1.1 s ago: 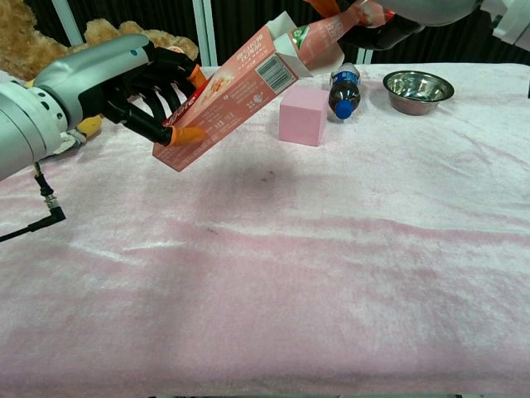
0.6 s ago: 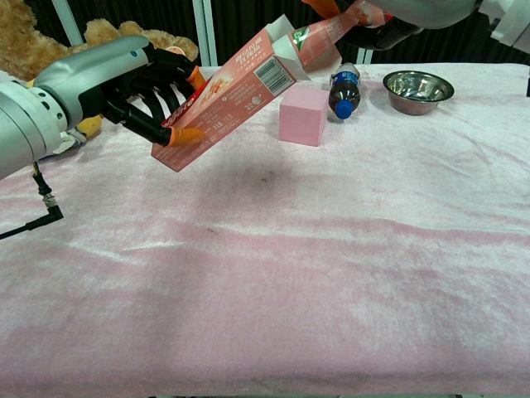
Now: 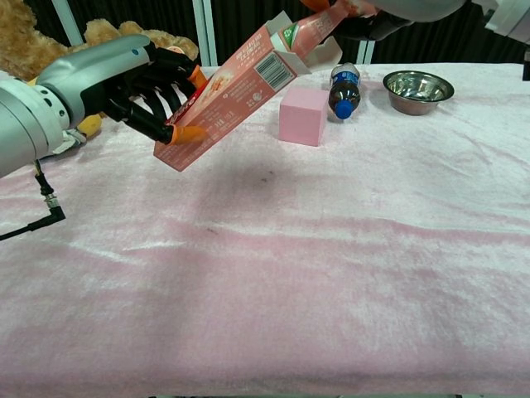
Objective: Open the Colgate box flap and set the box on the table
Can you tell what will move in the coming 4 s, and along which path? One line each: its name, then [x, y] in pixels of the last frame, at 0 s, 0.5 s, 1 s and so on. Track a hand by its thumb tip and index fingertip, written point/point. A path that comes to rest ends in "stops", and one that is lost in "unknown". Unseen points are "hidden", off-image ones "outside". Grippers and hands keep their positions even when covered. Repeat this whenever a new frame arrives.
pink Colgate box: [225, 100] [231, 98] [248, 77] [248, 70] [225, 34] [201, 20] [168, 114] [139, 175] [138, 195]
pink toothpaste tube: [312, 33] [307, 34] [305, 12] hidden hidden hidden hidden hidden hidden
left robot hand: [206, 133]/[206, 86] [211, 132]/[211, 85] [229, 117]/[225, 69] [229, 111]/[224, 62] [219, 69]/[205, 16] [200, 50]/[182, 0] [150, 144]/[153, 97] [108, 192]/[127, 138] [91, 202]/[119, 129]
right robot hand: [326, 10]/[338, 12] [320, 11]/[333, 12] [303, 0]/[320, 0] outside outside outside outside outside outside

